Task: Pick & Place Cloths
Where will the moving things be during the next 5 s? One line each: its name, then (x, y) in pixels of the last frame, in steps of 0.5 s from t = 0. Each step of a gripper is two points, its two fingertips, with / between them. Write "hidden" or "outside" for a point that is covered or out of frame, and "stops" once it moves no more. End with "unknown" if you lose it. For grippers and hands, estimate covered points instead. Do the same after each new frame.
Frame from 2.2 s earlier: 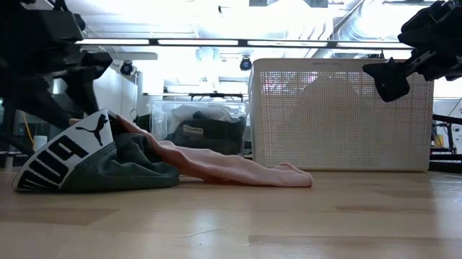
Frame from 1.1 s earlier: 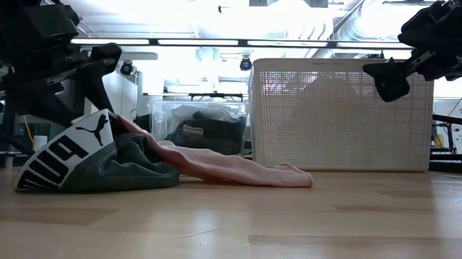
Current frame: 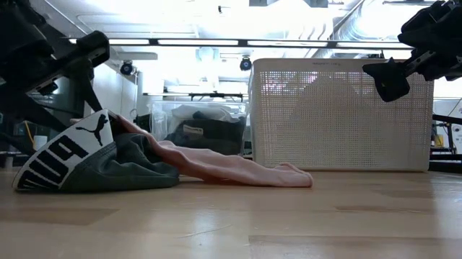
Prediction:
pink sock: (196, 157) (198, 155) (200, 153) (188, 148) (185, 145) (183, 141) (168, 109) (148, 83) (128, 79) (121, 93) (114, 106)
dark green Puma underwear: (99, 158) (103, 157) (108, 155) (120, 152) stops
robot's left gripper: (104, 116)/(78, 134) (105, 121)/(92, 131) (122, 107)/(122, 107) (126, 100)/(126, 100) (121, 107)/(117, 110) (121, 101)/(120, 102) (141, 32)/(141, 32) (144, 1)/(144, 1) (129, 11)/(129, 11) (116, 32)/(116, 32) (118, 66)/(118, 66)

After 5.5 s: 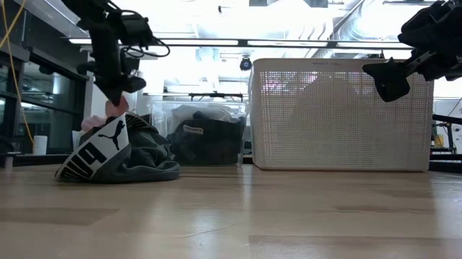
pink sock: (107, 119) (108, 125) (109, 131) stops
robot's left gripper: (117, 103)/(117, 103) (119, 123)/(119, 123) (117, 142)/(117, 142) (117, 150)/(117, 150) (118, 139)/(127, 141) (116, 125)/(129, 128) (128, 104)/(137, 105) (119, 91)/(119, 85) (141, 109)/(133, 106) (140, 134)/(129, 133) (124, 167)/(117, 170)

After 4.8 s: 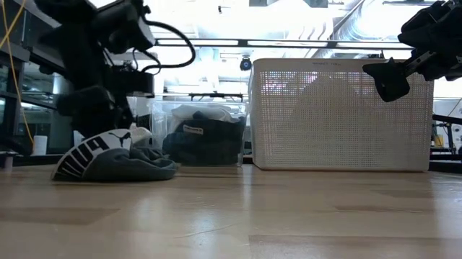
dark green Puma underwear: (115, 160) (139, 132) (163, 105) (162, 69) (161, 33) (168, 24) (186, 57) (205, 91) (205, 102) (204, 113) (204, 119)
robot's left gripper: (128, 158)/(117, 163) (131, 165)/(130, 165) (163, 62)/(162, 61) outside outside outside (202, 22)/(203, 22) (209, 67)/(211, 67) (196, 98)/(197, 98) (207, 123)/(208, 122) (208, 136)/(210, 136)

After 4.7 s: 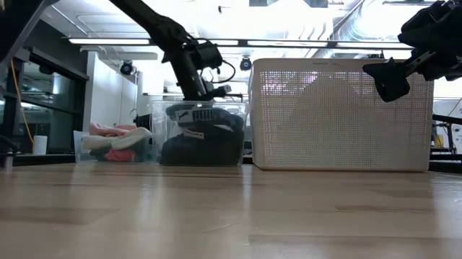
dark green Puma underwear: (204, 118) (205, 119) (205, 117) (204, 111) (202, 107) (205, 109) stops
robot's left gripper: (207, 131)/(209, 130) (209, 136)/(210, 136) (206, 132)/(218, 128) (202, 112)/(219, 104) (206, 94)/(221, 83) (214, 88)/(227, 75) (216, 85)/(227, 74) (219, 82)/(223, 78) (211, 83)/(215, 79) (182, 79)/(182, 79) (180, 98)/(180, 98)

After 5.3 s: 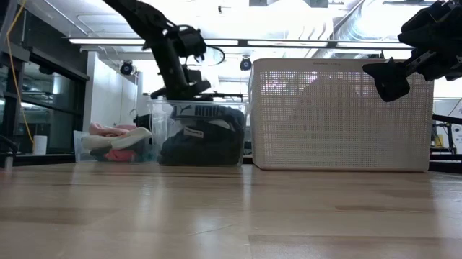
robot's left gripper: (189, 118)/(189, 118) (195, 127)/(195, 127) (200, 95)/(200, 95) (206, 87)/(206, 87) (204, 101)/(204, 101) (207, 112)/(207, 112) (202, 128)/(202, 128) (210, 114)/(210, 114) (214, 92)/(214, 92) (226, 69)/(226, 69) (193, 46)/(193, 46)

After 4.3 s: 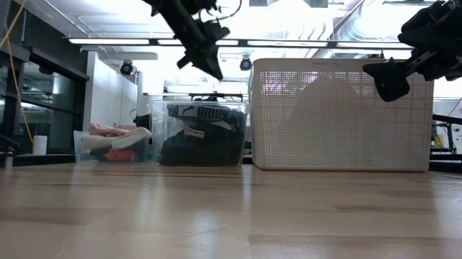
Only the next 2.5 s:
robot's left gripper: (219, 79)/(219, 79) (213, 56)/(213, 56) (160, 45)/(160, 45) (130, 60)/(130, 60) (111, 42)/(111, 42) (99, 38)/(99, 38)

